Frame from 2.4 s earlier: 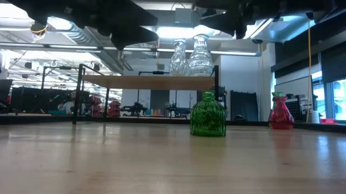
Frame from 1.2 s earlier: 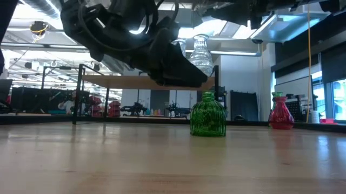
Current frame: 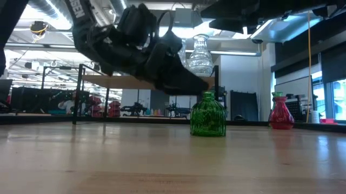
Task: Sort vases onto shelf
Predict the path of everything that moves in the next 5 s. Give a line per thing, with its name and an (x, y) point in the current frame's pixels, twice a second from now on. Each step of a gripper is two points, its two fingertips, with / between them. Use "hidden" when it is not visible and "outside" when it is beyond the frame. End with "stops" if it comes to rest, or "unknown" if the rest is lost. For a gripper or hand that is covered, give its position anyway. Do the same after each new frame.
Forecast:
short ribbed green vase: (208, 115) (208, 115) (208, 114) (206, 107) (192, 73) (161, 38) (152, 41) (157, 67) (161, 75) stops
robot's left gripper: (207, 93)/(208, 87) (212, 99)/(215, 94) (213, 100)/(215, 98) (213, 98)/(215, 96) (201, 55)/(202, 51) (161, 16)/(162, 11) (150, 33)/(153, 31) (158, 57)/(162, 56) (162, 66)/(166, 65) stops
robot's right gripper: (201, 15)/(208, 26) (201, 15)/(209, 26) (201, 15)/(209, 26) (201, 15)/(209, 25) (199, 5)/(206, 16) (199, 4)/(206, 16) (199, 5)/(206, 18) stops

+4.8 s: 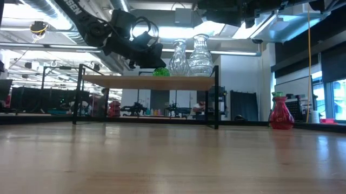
robot's left gripper: (162, 67)/(166, 66) (161, 62)/(166, 60) (159, 31)/(162, 26) (155, 20)/(150, 8) outside outside outside outside outside outside outside
robot's right gripper: (199, 7)/(206, 19) (199, 7)/(206, 19) (199, 6)/(206, 19) outside/(206, 11) outside outside outside outside outside outside outside

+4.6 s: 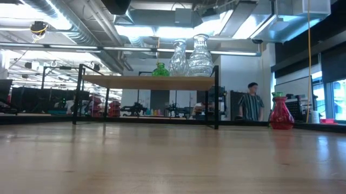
round patterned green vase: hidden hidden hidden hidden (271, 74) (208, 84) (202, 93) (197, 97) stops
robot's left gripper: outside outside outside outside outside outside outside outside outside (212, 23)/outside (188, 18)/outside
robot's right gripper: outside outside outside outside (275, 38)/(266, 49) (211, 53)/(210, 62) (201, 67)/(201, 74) (203, 51)/(201, 65) (263, 11)/(252, 28) (288, 20)/(259, 42) (260, 46)/(246, 52)

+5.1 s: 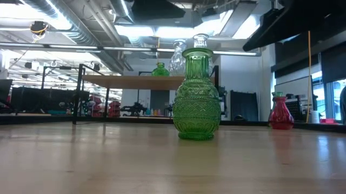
round patterned green vase: (197, 97) (197, 97) (197, 97) (197, 97) (188, 83) (174, 59) (157, 34) (142, 17) (139, 21) (140, 41) (149, 54)
robot's left gripper: (185, 13)/outside (189, 42)/(189, 23) (183, 73)/(182, 62) (206, 81)/(211, 70) (208, 76)/(212, 69) (203, 62)/(206, 55) (164, 11)/(166, 1) (150, 4)/outside (141, 15)/(145, 10) (142, 38)/(147, 35) (153, 47)/(157, 44)
robot's right gripper: (257, 45)/(245, 50) (259, 36)/(246, 50) (251, 32)/(241, 45) (247, 29)/(238, 42) (243, 31)/(237, 40) (243, 32)/(236, 40) (249, 27)/(239, 42) (247, 25)/(238, 41) stops

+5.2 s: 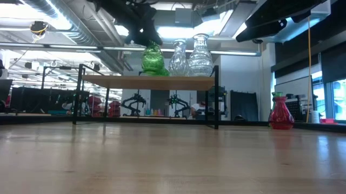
round patterned green vase: (153, 58) (159, 61) stops
robot's left gripper: (157, 47)/(161, 44) (163, 55)/(169, 52) (164, 55)/(170, 52) (164, 55)/(171, 51) (163, 55)/(172, 49) (160, 38)/(169, 30) (159, 3)/outside (140, 15)/outside (110, 48)/(79, 22) (114, 54)/(92, 35) (117, 64)/(102, 51)
robot's right gripper: (246, 27)/(237, 40) (246, 27)/(237, 40) (246, 27)/(237, 40) (246, 27)/(237, 40) (246, 27)/(237, 40) (246, 26)/(237, 40) (253, 24)/(240, 43) (234, 34)/(234, 49) (238, 50)/(249, 54) (257, 63)/(273, 60) (264, 78)/(281, 73)

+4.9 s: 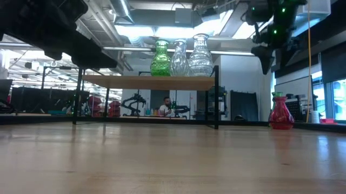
tapered green vase: (278, 110) (278, 110) (278, 110) (277, 110) (277, 110) (277, 110) (274, 108) (265, 104) (257, 100) (241, 99) (212, 101)
robot's left gripper: (117, 64)/(102, 51) (117, 65)/(102, 51) (117, 64)/(102, 51) (117, 64)/(102, 51) (117, 64)/(102, 51) (117, 64)/(102, 51) (117, 65)/(102, 51) (117, 64)/(102, 51) (117, 64)/(102, 51) (119, 59)/(105, 43) (121, 53)/(107, 36)
robot's right gripper: (264, 74)/(281, 69) (263, 91)/(281, 89) (258, 94)/(275, 94) (258, 98)/(275, 97) (265, 99)/(277, 98) (269, 99)/(273, 98) (271, 98)/(271, 98) (250, 85)/(250, 85) (248, 81)/(248, 81) (253, 70)/(252, 70) (219, 67)/(219, 67)

